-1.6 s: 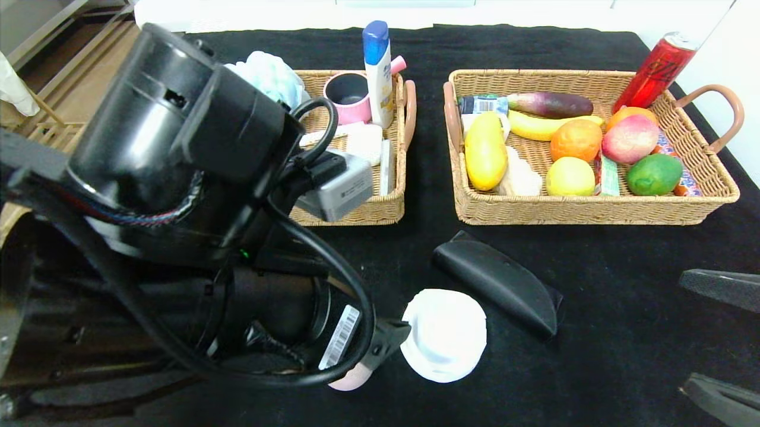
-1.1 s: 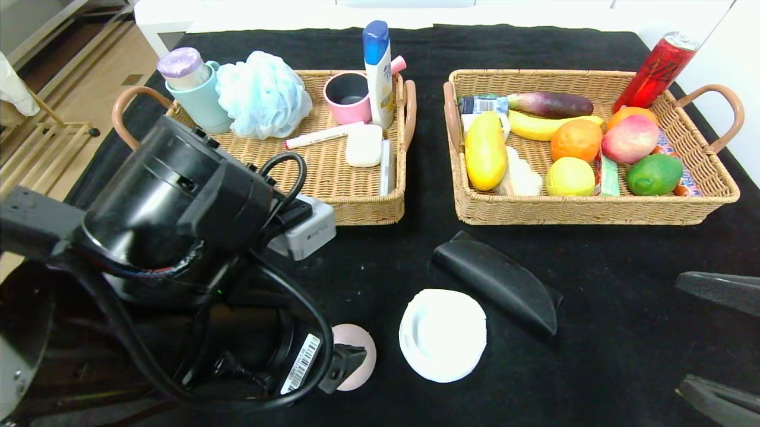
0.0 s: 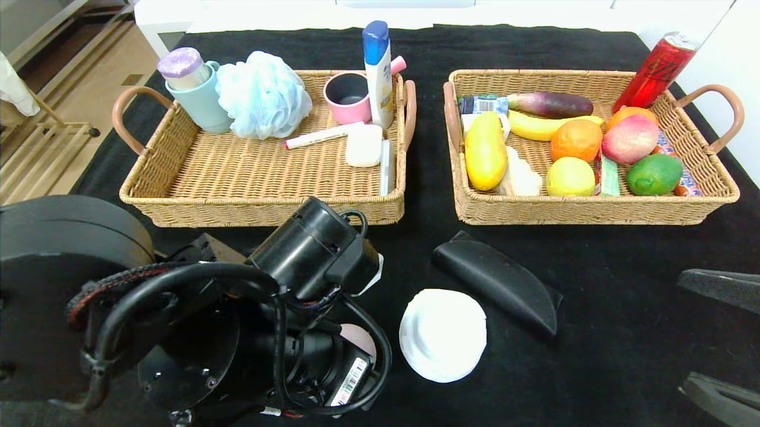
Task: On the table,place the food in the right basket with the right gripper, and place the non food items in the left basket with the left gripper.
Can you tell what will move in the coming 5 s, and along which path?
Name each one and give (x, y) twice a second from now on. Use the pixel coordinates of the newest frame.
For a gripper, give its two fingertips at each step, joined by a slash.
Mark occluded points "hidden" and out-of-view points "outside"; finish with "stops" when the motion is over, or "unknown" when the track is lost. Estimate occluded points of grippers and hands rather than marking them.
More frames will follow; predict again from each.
pale pink egg-shaped food: (347, 357) (350, 351) (354, 344) (355, 334) (442, 332) (549, 345) (563, 366) (565, 378) (561, 378) hidden hidden
robot's left gripper: (311, 335)/(377, 379) (332, 350)/(361, 369) (344, 356)/(349, 359) (344, 344)/(350, 347) (435, 334)/(442, 340) (545, 351)/(554, 357) (562, 375)/(570, 381) (557, 373)/(565, 378) (559, 379)/(566, 384) (537, 364)/(591, 402) (526, 354)/(600, 407)
robot's right gripper: (691, 377)/(686, 278) (694, 375)/(689, 276) (693, 377)/(688, 277) (708, 373)/(699, 272) outside/(744, 255) outside outside outside outside outside outside

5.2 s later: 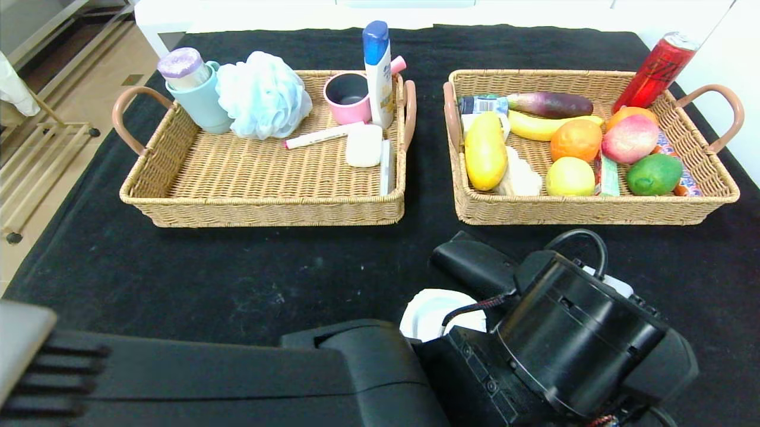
white round dish: (443, 334) (443, 334) (443, 334) (443, 334) (443, 334) (443, 334) (442, 334) (441, 334) (441, 334) (429, 329) (429, 329)
robot's left gripper: (526, 348)/(609, 406) (521, 330)/(621, 395) (454, 284)/(543, 332) (373, 266)/(453, 300) (349, 285)/(426, 317) (351, 288)/(424, 317) (355, 289)/(427, 319) (359, 291)/(429, 321) (376, 299)/(413, 315) (394, 309)/(398, 311) (396, 310)/(400, 311)
robot's right gripper: outside outside outside outside (759, 252)/outside stops

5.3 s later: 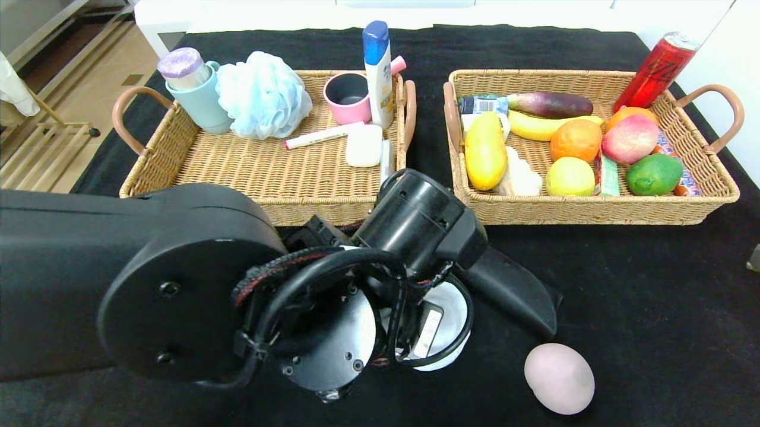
white round dish: (429, 324) (422, 299) (372, 230) (363, 193) (354, 157) (344, 124) (320, 157) (309, 163) stops
robot's left gripper: (394, 304)/(399, 306) (381, 281)/(386, 283) (327, 216)/(332, 217) (310, 152)/(315, 152) (306, 121)/(310, 121) (309, 120)/(313, 120) (295, 123)/(324, 123) (285, 128)/(336, 128) (275, 149)/(337, 163) (261, 254)/(310, 309) (230, 301)/(273, 380)
robot's right gripper: outside (754, 263)/outside (751, 265)/outside (753, 264)/outside (754, 261)/outside (756, 260)/outside (759, 258)/outside (759, 260)/outside (746, 267)/outside (725, 289)/(750, 249) (686, 317)/(725, 277)

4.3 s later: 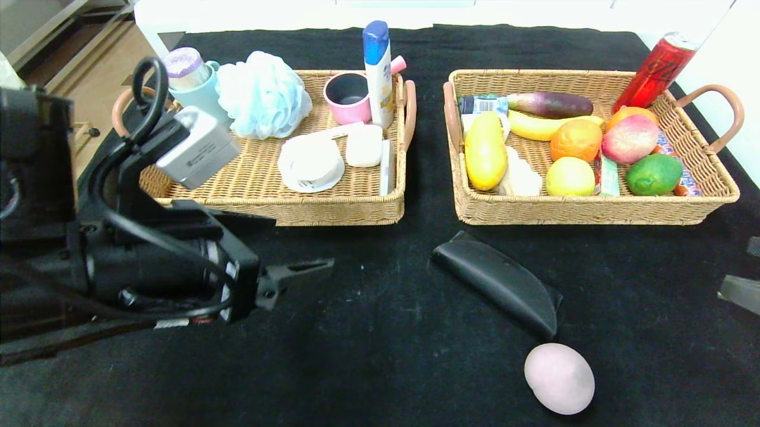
pale pink egg-shaped food: (559, 378) (559, 378) (559, 378) (559, 378) (559, 378) (559, 378) (558, 378) (557, 377) (557, 372) (568, 361) (606, 274)
robot's left gripper: (271, 219)/(325, 258) (238, 296)/(281, 370) (221, 296)/(265, 378) (213, 293)/(256, 379) (214, 294)/(258, 380) (216, 296)/(259, 382) (217, 297)/(260, 383) stops
robot's right gripper: (730, 283)/(756, 245) (697, 310)/(728, 270) (641, 333)/(702, 302) (551, 371)/(637, 361) (540, 378)/(626, 373) (529, 388)/(613, 383) (515, 383)/(595, 381) (537, 385)/(571, 384) (551, 385)/(557, 385) (560, 370)/(567, 369) (598, 285)/(604, 285)

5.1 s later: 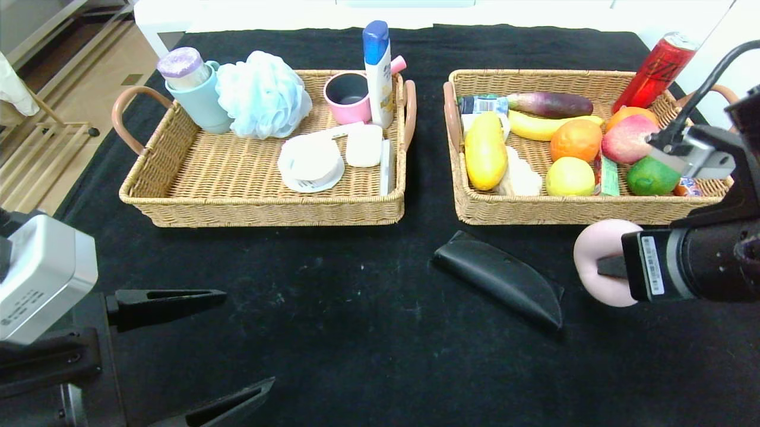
pale pink egg-shaped food: (612, 262) (598, 213) (585, 163) (573, 124) (565, 130) (550, 138) (533, 144) stops
robot's left gripper: (221, 300)/(264, 386) (217, 296)/(260, 383) (217, 297)/(261, 384) (218, 297)/(260, 385) (218, 298)/(260, 386) (218, 298)/(260, 386) (222, 302)/(264, 393) (220, 301)/(262, 392) (206, 293)/(248, 389) (188, 284)/(231, 385) (183, 282)/(225, 386)
robot's right gripper: (603, 271)/(609, 271) (590, 168)/(596, 168) (574, 134)/(579, 135) (561, 127)/(565, 128) (548, 131)/(572, 136) (537, 132)/(584, 141) (535, 144)/(592, 146) (550, 216)/(603, 187) (539, 266)/(583, 212) (507, 301)/(546, 241) (493, 311)/(532, 252)

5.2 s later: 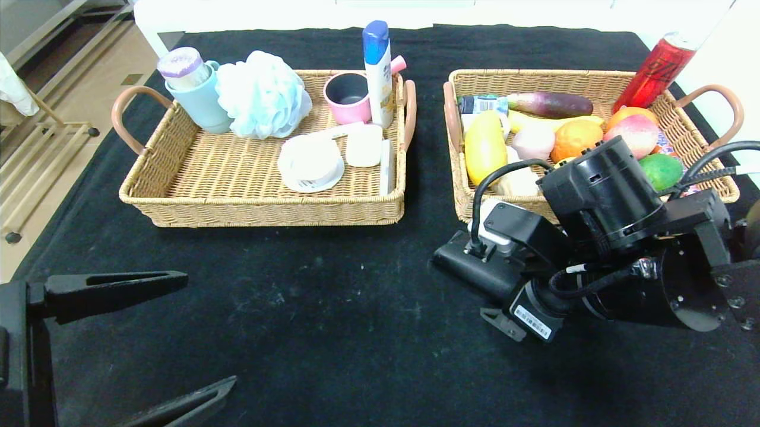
black glasses case: (502, 278) (501, 280) (499, 282) (493, 278) (467, 271) (392, 265) (355, 272) (357, 274) (371, 287) stops
robot's left gripper: (183, 282)/(224, 386) (179, 281)/(221, 386) (179, 282)/(220, 387) (179, 283)/(221, 388) (174, 278)/(217, 381) (120, 265)/(160, 380) (73, 248)/(110, 369) (84, 256)/(120, 379) (87, 259)/(123, 383) (94, 262)/(133, 381) (150, 278)/(200, 362)
robot's right gripper: (489, 311)/(527, 252) (483, 311)/(518, 257) (493, 299)/(509, 275) (493, 298)/(508, 276) (478, 272)/(495, 254) (398, 267)/(423, 256) (349, 276)/(375, 270) (350, 273)/(374, 269) (334, 276)/(387, 267) (345, 296)/(411, 271) (475, 367)/(509, 298)

